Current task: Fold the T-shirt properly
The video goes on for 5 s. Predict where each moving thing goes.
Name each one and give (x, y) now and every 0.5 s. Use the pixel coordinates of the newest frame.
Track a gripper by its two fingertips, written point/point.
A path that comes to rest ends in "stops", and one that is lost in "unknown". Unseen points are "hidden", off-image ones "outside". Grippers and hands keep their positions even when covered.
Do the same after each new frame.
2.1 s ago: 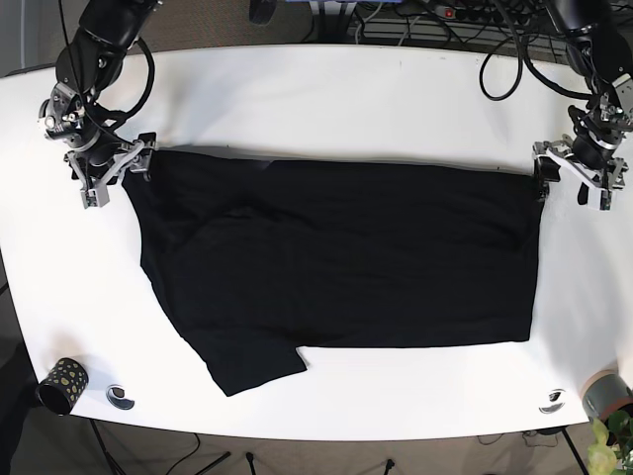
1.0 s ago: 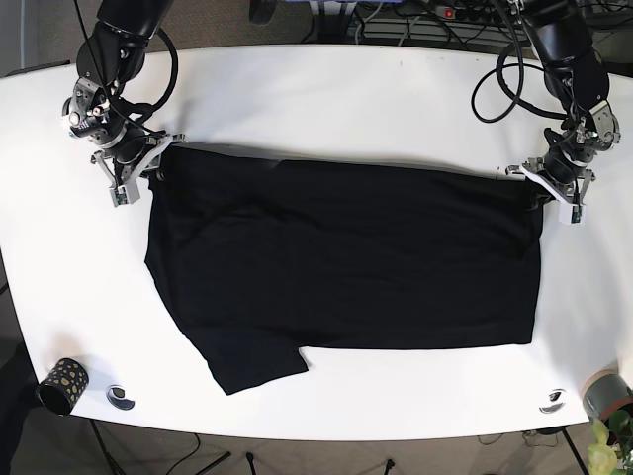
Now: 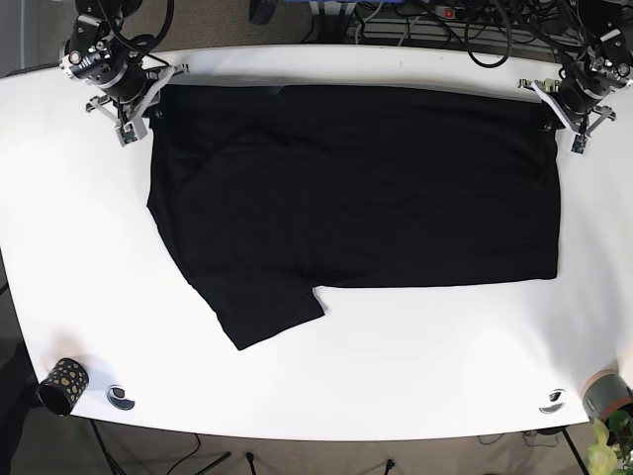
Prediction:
robot's left gripper: (548, 134)/(545, 133) (578, 129)/(539, 117) (595, 149)/(558, 139) (587, 200)/(548, 190) (586, 258)/(548, 253) (571, 269)/(536, 267) (572, 268)/(537, 266) (594, 269)/(561, 277) (567, 276)/(536, 284) (558, 275)/(543, 279) (533, 279)/(532, 279)
robot's right gripper: (160, 118)/(157, 119) (164, 106)/(150, 110) (167, 124)/(128, 132) (157, 184)/(120, 189) (146, 232)/(111, 235) (188, 264)/(156, 266) (204, 275)/(174, 275) (221, 276)/(203, 277) (216, 275)/(212, 275) (216, 275)/(213, 275) (204, 294)/(201, 294)

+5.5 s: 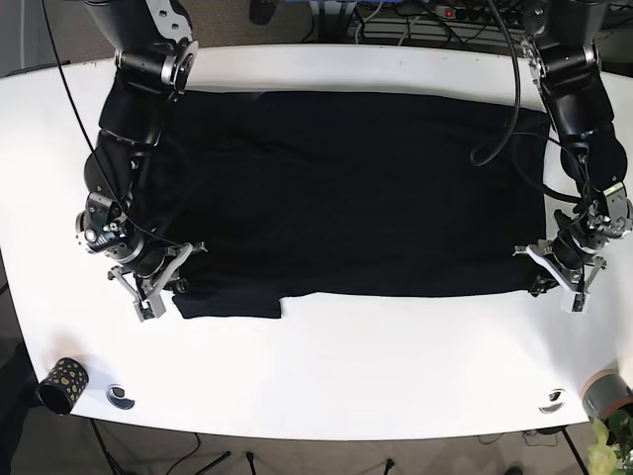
black T-shirt: (341, 198) (341, 177) (336, 152) (332, 143) (329, 136) stops
robot's left gripper: (535, 291)/(534, 291) (552, 266)/(551, 266) (558, 223)/(557, 223) (554, 186)/(553, 186) (572, 187)/(535, 179) (561, 213)/(519, 201) (542, 191)/(504, 181) (539, 180)/(502, 170) (532, 176)/(496, 166) stops
robot's right gripper: (186, 284)/(182, 285) (169, 258)/(165, 259) (152, 208)/(147, 210) (168, 166)/(164, 168) (166, 150)/(119, 159) (180, 195)/(127, 206) (189, 212)/(144, 218) (194, 207)/(151, 211) (184, 206)/(181, 206) (160, 191)/(160, 191) (155, 152)/(154, 152)

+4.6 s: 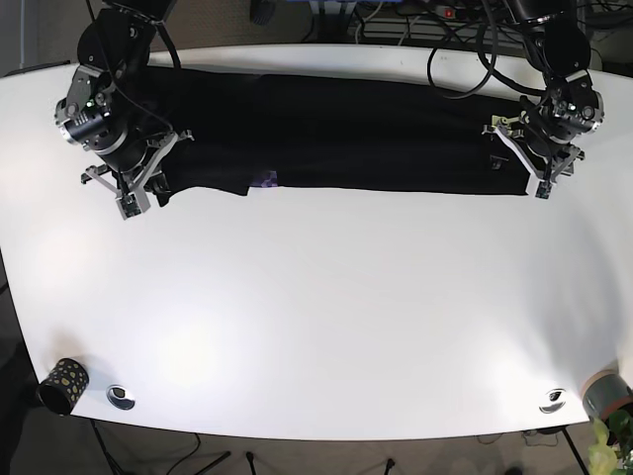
black T-shirt: (328, 134) (326, 133) (326, 133) (326, 133) (325, 158) (323, 177) (322, 184) (322, 184) (321, 184) (296, 189) (275, 192)
robot's left gripper: (531, 177)/(495, 167) (532, 177)/(496, 167) (532, 177)/(496, 167) (532, 177)/(496, 167) (528, 194)/(492, 184) (525, 228)/(490, 216) (562, 206)/(526, 201) (542, 182)/(508, 184) (502, 186)/(487, 186) (478, 216)/(474, 215) (391, 208)/(388, 206)
robot's right gripper: (161, 187)/(160, 187) (156, 148)/(149, 149) (160, 147)/(115, 149) (202, 121)/(159, 127) (202, 151)/(165, 155) (188, 186)/(151, 188) stops

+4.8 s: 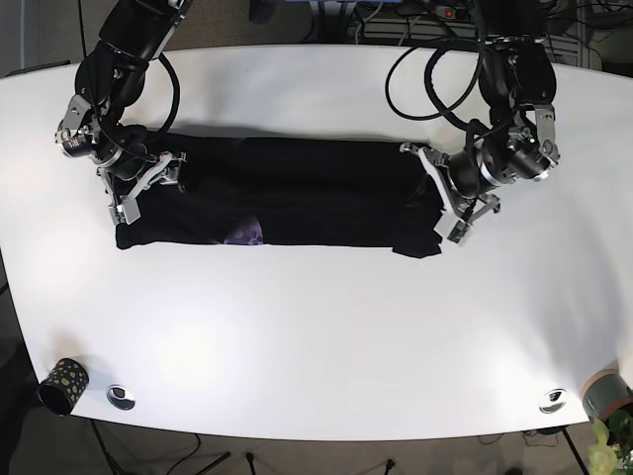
black T-shirt: (281, 192) (265, 191) (262, 191) (262, 191) (261, 191) (260, 191) (259, 191) (262, 191) (258, 191) (243, 195) (224, 201)
robot's left gripper: (417, 209)/(413, 207) (361, 205)/(357, 202) (362, 219)/(331, 199) (295, 227)/(262, 194) (363, 245)/(326, 217) (386, 211)/(352, 184) (411, 214)/(378, 189) (417, 205)/(392, 189) (413, 200)/(389, 186) (340, 195)/(318, 177) (295, 185)/(276, 166)
robot's right gripper: (188, 187)/(151, 189) (191, 188)/(155, 190) (192, 188)/(155, 190) (192, 189)/(155, 190) (190, 189)/(153, 191) (133, 218)/(97, 211) (124, 203)/(101, 188) (144, 198)/(119, 186) (145, 190)/(141, 189) (107, 216)/(103, 215) (166, 217)/(162, 218)

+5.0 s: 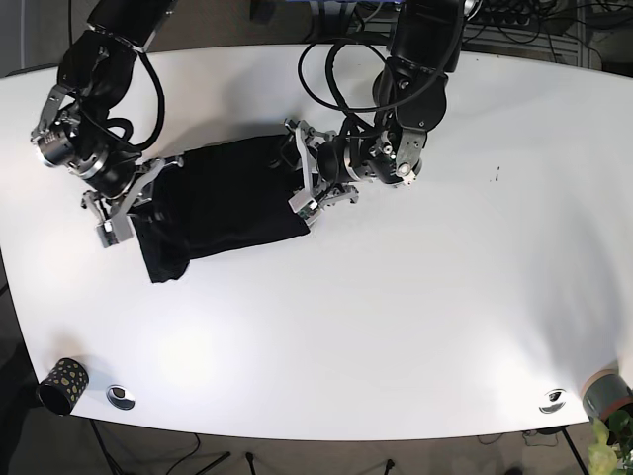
black T-shirt: (224, 201) (237, 200) (237, 198) (233, 197) (233, 197) (233, 197) (238, 198) (244, 201) (244, 201) (258, 202) (280, 195)
robot's left gripper: (295, 185)/(276, 166) (298, 187)/(278, 168) (304, 191)/(284, 171) (315, 212)/(294, 192) (371, 260)/(346, 240) (288, 270)/(267, 247) (324, 260)/(303, 241) (340, 297)/(318, 273) (295, 234)/(275, 208) (288, 194)/(269, 171) (348, 241)/(330, 217)
robot's right gripper: (166, 217)/(162, 218) (221, 206)/(217, 207) (248, 209)/(222, 218) (247, 216)/(200, 237) (231, 180)/(185, 201) (254, 165)/(239, 173) (281, 150)/(268, 156) (230, 213)/(216, 221) (182, 248)/(169, 251) (188, 227)/(176, 230) (218, 189)/(206, 194)

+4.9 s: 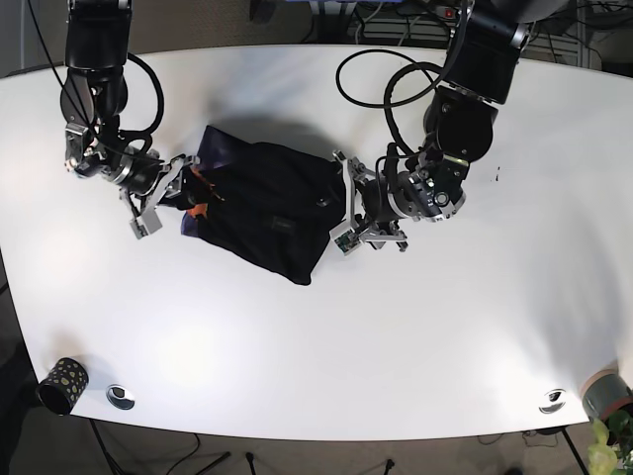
black T-shirt: (269, 203) (326, 161) (326, 161) (327, 170) (328, 177) (332, 181) (340, 179) (346, 175) (347, 218) (362, 220) (362, 220)
robot's left gripper: (340, 231)/(322, 207) (370, 266)/(352, 241) (350, 233)/(330, 207) (352, 186)/(332, 162) (370, 199)/(351, 176) (370, 236)/(349, 210) (362, 211)/(339, 187) (385, 184)/(364, 162) (396, 251)/(377, 228) (390, 280)/(371, 254) (378, 254)/(334, 229)
robot's right gripper: (204, 197)/(192, 201) (258, 171)/(245, 179) (277, 191)/(263, 201) (285, 202)/(272, 208) (227, 217)/(215, 220) (226, 223)/(214, 228) (241, 201)/(228, 208) (242, 189)/(229, 197) (279, 165)/(266, 175) (270, 174)/(255, 184) (258, 184)/(243, 194)

